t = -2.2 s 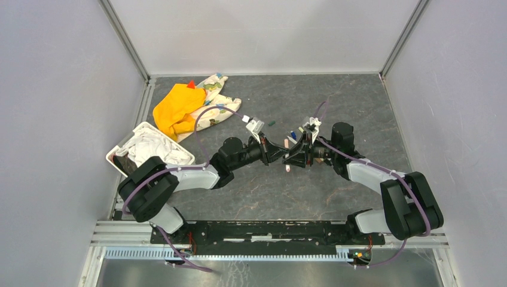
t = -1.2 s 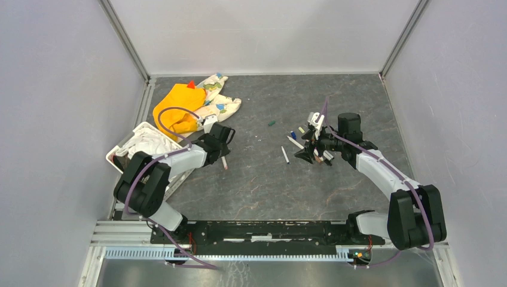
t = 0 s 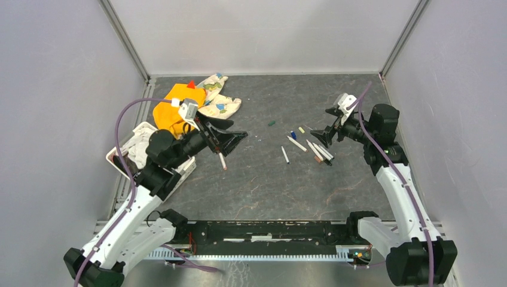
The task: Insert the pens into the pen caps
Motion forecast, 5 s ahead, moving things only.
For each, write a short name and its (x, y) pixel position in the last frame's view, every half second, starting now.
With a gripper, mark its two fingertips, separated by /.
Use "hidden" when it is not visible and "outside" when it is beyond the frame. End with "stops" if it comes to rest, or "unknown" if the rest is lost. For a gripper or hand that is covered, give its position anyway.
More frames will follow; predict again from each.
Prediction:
robot's left gripper: (234, 122)/(246, 132) (233, 131)/(246, 138) (234, 135)/(247, 140) (233, 135)/(246, 140) (235, 135)/(248, 140) (235, 139)/(248, 143) (236, 139)/(249, 143) (236, 141)/(249, 145) (239, 146)/(249, 150) (260, 148)/(269, 152) (273, 138)/(281, 141)
robot's right gripper: (311, 131)/(325, 111) (314, 137)/(327, 119) (299, 149)/(305, 134) (295, 145)/(301, 135) (295, 147)/(301, 138) (296, 147)/(302, 139) (297, 147)/(301, 141) (298, 146)/(299, 144) (297, 147)/(297, 147) (290, 145)/(290, 145) (287, 146)/(287, 146)

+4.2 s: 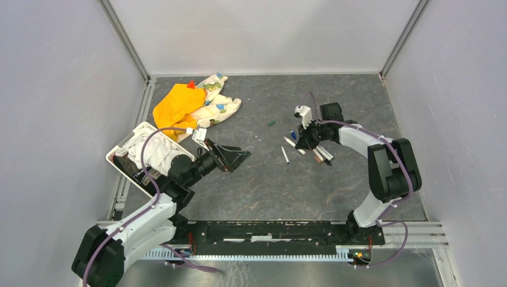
white pen: (295, 146) (290, 145) (286, 143) (287, 145) (288, 147) (289, 148) (291, 149) (291, 149) (297, 142) (328, 128) (339, 124)
robot's left gripper: (241, 148)/(250, 152) (262, 145)/(271, 148) (275, 138)/(283, 141) (283, 134)/(285, 134) (286, 136)/(286, 136) (288, 138)/(288, 138) (289, 138)/(289, 138) (289, 138)/(289, 138) (280, 140)/(286, 142) (291, 138)/(303, 144) (303, 163)/(310, 163)
robot's right gripper: (296, 146)/(296, 146) (289, 145)/(289, 145) (287, 145)/(287, 145) (287, 145)/(287, 145) (285, 152)/(285, 147) (284, 150)/(284, 148) (281, 155)/(281, 151) (281, 154)/(281, 152) (285, 150)/(285, 149) (321, 128)/(322, 127) (332, 126)/(333, 125)

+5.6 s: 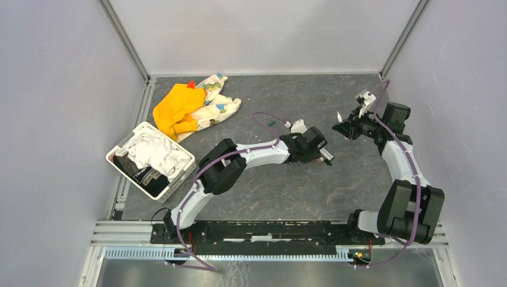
white pen: (342, 123) (343, 123) (343, 123) (343, 123) (343, 123) (343, 124) (340, 125) (322, 140) (304, 160) (289, 172) (283, 176)
pink pen cap: (318, 159) (318, 159) (318, 159) hidden hidden hidden hidden hidden hidden hidden (272, 161)
robot's left gripper: (312, 158)/(319, 155) (315, 158)/(317, 157) (314, 161)/(315, 160) (292, 165)/(295, 166) (286, 166)/(289, 168) (288, 168)/(289, 169) (289, 169)/(289, 169) (272, 168)/(273, 168) (264, 163)/(265, 163) (269, 160)/(270, 159) (271, 160)/(272, 160)
robot's right gripper: (334, 126)/(335, 125) (334, 126)/(335, 125) (335, 125)/(336, 124) (335, 125)/(336, 124) (334, 125)/(335, 124) (334, 126)/(335, 125) (333, 127)/(334, 126) (314, 137)/(315, 136) (291, 163)/(292, 162) (278, 180)/(279, 179) (275, 180)/(276, 179)

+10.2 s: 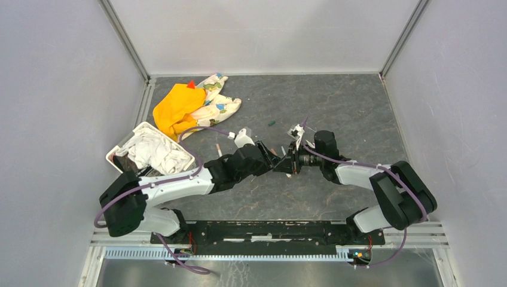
white pen: (281, 164) (296, 149) (298, 147) (299, 147) (299, 150) (299, 152) (299, 151) (300, 154) (301, 158) (301, 161) (298, 163)
pink pen cap: (273, 152) (289, 142) (290, 140) (292, 139) (293, 142) hidden hidden hidden (299, 149) stops
robot's left gripper: (272, 163)/(280, 159) (269, 151)/(280, 159) (286, 138)/(297, 153) (288, 133)/(297, 140) (296, 134)/(296, 134) (295, 142)/(295, 142) (300, 140)/(300, 140) (294, 144)/(294, 144) (306, 146)/(306, 146) (306, 158)/(306, 158) (299, 158)/(299, 158)
robot's right gripper: (273, 168)/(274, 167) (286, 154)/(286, 152) (288, 153)/(288, 151) (288, 152)/(288, 150) (288, 153)/(288, 151) (287, 159)/(287, 157) (287, 156)/(287, 155) (286, 157)/(286, 156) (289, 159)/(288, 157) (290, 169)/(290, 167) (288, 167)/(288, 166)

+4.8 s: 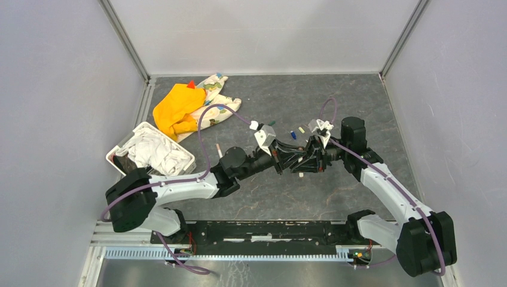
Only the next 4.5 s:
white pen: (300, 163) (295, 163) (294, 159) (294, 153) (289, 147) (256, 139) (236, 152) (225, 156) (224, 157) hidden
pink pen cap: (300, 151) hidden (292, 147) (293, 143) (288, 138) (251, 128) (232, 142) (222, 147) (221, 147) hidden
robot's left gripper: (307, 158)/(307, 158) (295, 159)/(295, 159) (296, 152)/(297, 153) (286, 159)/(292, 166) (258, 158)/(268, 167) (229, 151)/(244, 155) (219, 151)/(234, 154) (221, 152)/(237, 155) (227, 153)/(246, 158) (241, 156)/(260, 161)
robot's right gripper: (290, 167)/(289, 165) (287, 167)/(287, 165) (286, 165)/(286, 163) (285, 158)/(284, 156) (283, 151)/(284, 149) (250, 142)/(251, 140) (236, 154)/(237, 153) (231, 154)/(235, 153) (252, 140)/(256, 133) (296, 147)/(304, 130)

